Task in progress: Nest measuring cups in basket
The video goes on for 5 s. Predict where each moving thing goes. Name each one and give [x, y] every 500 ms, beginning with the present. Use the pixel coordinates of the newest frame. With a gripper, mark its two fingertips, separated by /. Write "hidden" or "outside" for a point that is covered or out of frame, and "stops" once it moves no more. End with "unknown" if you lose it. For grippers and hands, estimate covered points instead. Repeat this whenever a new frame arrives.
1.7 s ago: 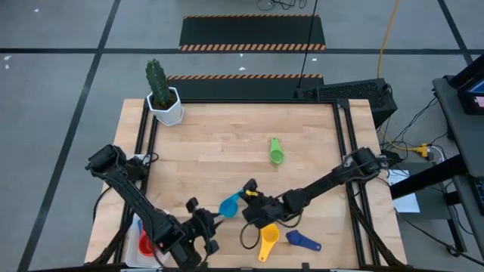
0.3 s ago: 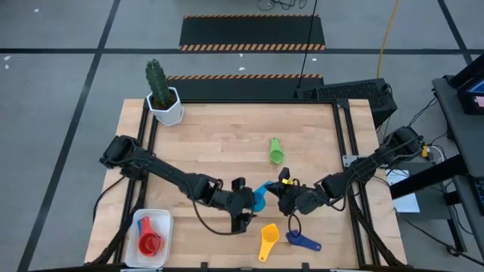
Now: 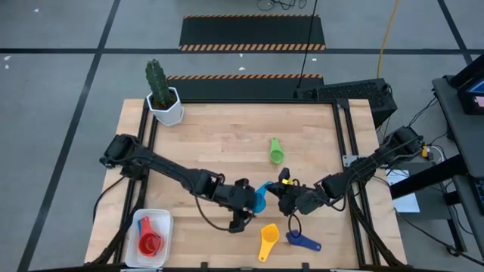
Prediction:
light blue measuring cup: [259, 199] [259, 201] [248, 210] [224, 230] [186, 238] [175, 243] [157, 241] [143, 239] [143, 239] [146, 238] [149, 238]
robot's left gripper: [256, 210]/[255, 218] [256, 212]/[256, 213] [246, 223]/[246, 223] [224, 244]/[224, 245] [190, 250]/[190, 251] [179, 259]/[179, 260] [158, 258]/[159, 258] [153, 252]/[153, 252] [155, 250]/[155, 250] [158, 246]/[158, 246] [151, 245]/[161, 249]
robot's right gripper: [265, 187]/[265, 187] [265, 188]/[265, 187] [266, 193]/[265, 188] [266, 192]/[265, 186] [264, 188]/[263, 182] [260, 185]/[260, 179] stops

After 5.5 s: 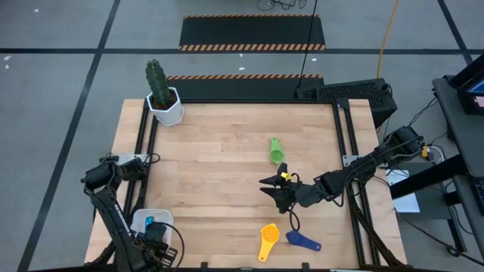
yellow measuring cup: [268, 240] [268, 240] [268, 240] [268, 240] [268, 238] [265, 220] [265, 189] [273, 162] [280, 155] [277, 155] [274, 156]
robot's left gripper: [148, 240]/[158, 245] [179, 224]/[185, 229] [207, 214]/[212, 220] [226, 216]/[230, 224] [231, 212]/[234, 220] [235, 204]/[238, 212] [236, 188]/[239, 195] [240, 167]/[246, 173] [267, 174]/[268, 178] [262, 166]/[262, 169] [262, 161]/[263, 169]
robot's right gripper: [260, 187]/[259, 181] [264, 208]/[263, 201] [277, 244]/[274, 236] [274, 249]/[271, 241] [276, 242]/[272, 236] [272, 233]/[271, 232] [267, 190]/[267, 190] [274, 165]/[275, 165] [280, 160]/[280, 160] [274, 161]/[274, 161] [271, 163]/[271, 163]

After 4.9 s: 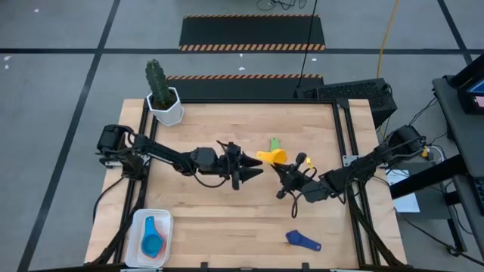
yellow measuring cup: [274, 156] [273, 156] [273, 156] [273, 158] [269, 162] [252, 175] [245, 191] [235, 207] [236, 209] [242, 199] [248, 189]
robot's left gripper: [262, 163]/[263, 171] [260, 156]/[263, 162] [261, 155]/[262, 159] [261, 154]/[261, 155] [260, 158]/[260, 158] [243, 176]/[243, 176] [239, 193]/[239, 194] [229, 206]/[229, 206] [228, 209]/[228, 209] [231, 207]/[230, 211] [222, 188]/[223, 201]
robot's right gripper: [271, 163]/[271, 163] [271, 163]/[271, 163] [271, 163]/[271, 163] [270, 164]/[271, 164] [271, 179]/[272, 172] [278, 187]/[278, 178] [258, 198]/[257, 189] [241, 212]/[240, 204] [229, 216]/[228, 208] [228, 209]/[228, 208] [243, 195]/[243, 195]

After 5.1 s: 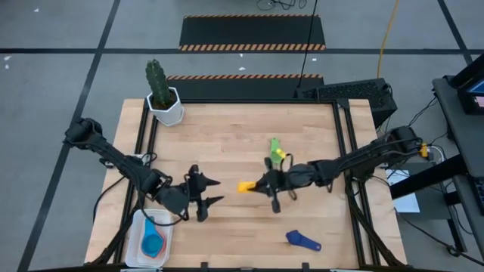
yellow measuring cup: [249, 187] [250, 179] [250, 175] [251, 172] [242, 177] [223, 195] [200, 220] [173, 235] [154, 236] stops
robot's left gripper: [221, 183]/[224, 197] [234, 177]/[240, 188] [240, 174]/[243, 179] [243, 166]/[243, 166] [239, 171]/[240, 171] [218, 192]/[218, 192] [196, 227]/[196, 227] [163, 235]/[164, 235] [140, 240]/[140, 240] stops
robot's right gripper: [246, 189]/[246, 189] [251, 180]/[251, 180] [251, 176]/[251, 176] [251, 172]/[251, 172] [258, 179]/[258, 166] [272, 177]/[272, 163] [271, 177]/[271, 163] [270, 174]/[270, 158] stops

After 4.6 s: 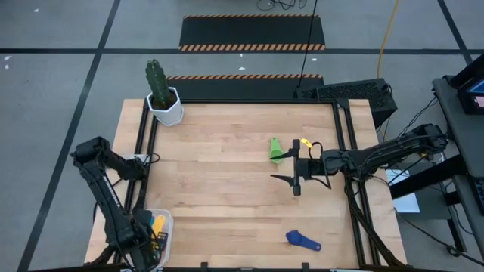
robot's left gripper: [139, 240]/[140, 241] [139, 241]/[141, 241] [137, 244]/[145, 246] [151, 241]/[159, 244] [159, 232]/[167, 235] [166, 219]/[173, 222] [156, 218]/[164, 220] [145, 223]/[153, 225] [151, 221]/[159, 223] [182, 201]/[188, 206] [210, 190]/[215, 196]
robot's right gripper: [269, 173]/[270, 158] [269, 174]/[270, 158] [270, 174]/[270, 158] [269, 173]/[270, 158] [269, 174]/[270, 158] [269, 174]/[270, 158] [270, 174]/[270, 159] [270, 174]/[270, 159] [270, 174]/[270, 159] [273, 177]/[275, 163] [281, 172]/[284, 159]

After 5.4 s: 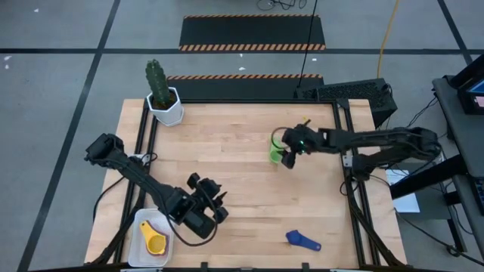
green measuring cup: [276, 152] [274, 153] [272, 153] [270, 154] [266, 157] [263, 159] [259, 163] [261, 168] [264, 169] [262, 167] [259, 164]
robot's left gripper: [222, 185]/[227, 192] [223, 187]/[228, 193] [225, 189]/[230, 195] [226, 189]/[230, 196] [226, 189]/[230, 196] [228, 185]/[233, 191] [234, 173]/[239, 179] [256, 176]/[260, 184] [260, 167]/[265, 175] [263, 168]/[265, 171] [245, 170]/[245, 170]
robot's right gripper: [276, 151]/[281, 141] [274, 148]/[281, 139] [270, 154]/[276, 146] [271, 161]/[276, 154] [273, 166]/[276, 162] [267, 165]/[267, 165] [260, 156]/[260, 156] [265, 158]/[265, 158] [267, 159]/[267, 159] [267, 159]/[267, 159] [265, 166]/[268, 157]

